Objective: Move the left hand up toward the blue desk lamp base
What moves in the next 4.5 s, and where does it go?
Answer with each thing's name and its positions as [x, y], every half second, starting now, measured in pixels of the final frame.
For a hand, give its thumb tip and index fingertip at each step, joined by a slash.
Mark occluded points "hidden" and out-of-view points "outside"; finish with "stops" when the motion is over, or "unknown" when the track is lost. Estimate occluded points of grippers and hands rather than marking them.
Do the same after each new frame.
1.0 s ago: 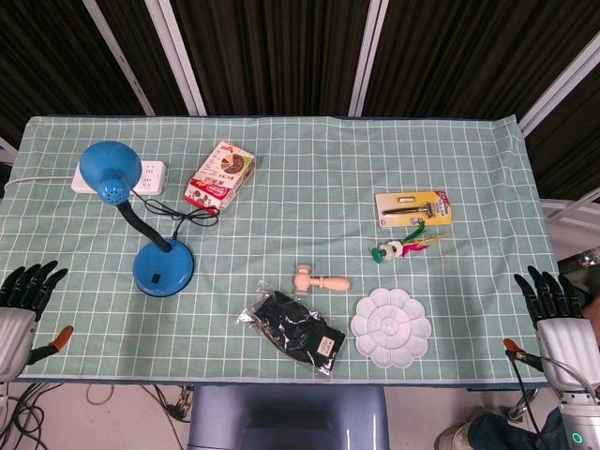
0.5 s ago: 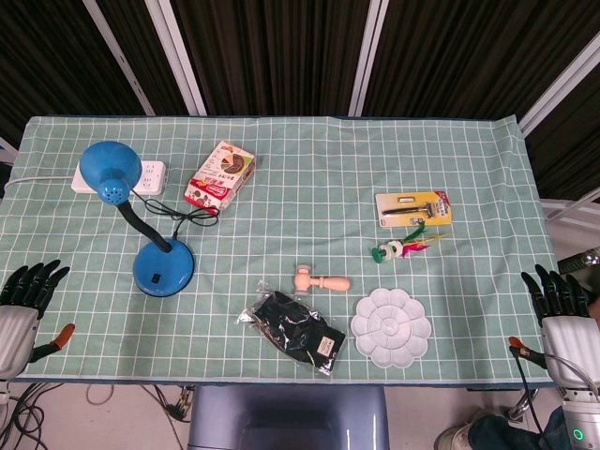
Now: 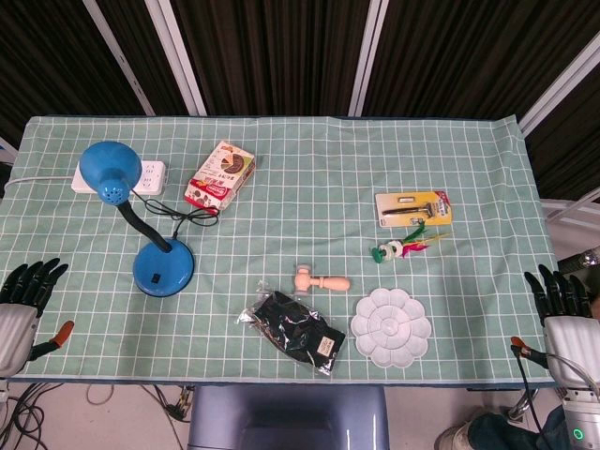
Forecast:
left robot hand: [72, 323]/[67, 265] [85, 310]/[102, 268] [106, 307]/[126, 272] [125, 308]/[145, 276] [134, 310]/[157, 277] [139, 310]/[158, 277] [137, 310]/[158, 277] stops
right robot hand: [513, 338]/[525, 273] [514, 338]/[528, 274] [517, 338]/[531, 274] [519, 338]/[534, 273] stops

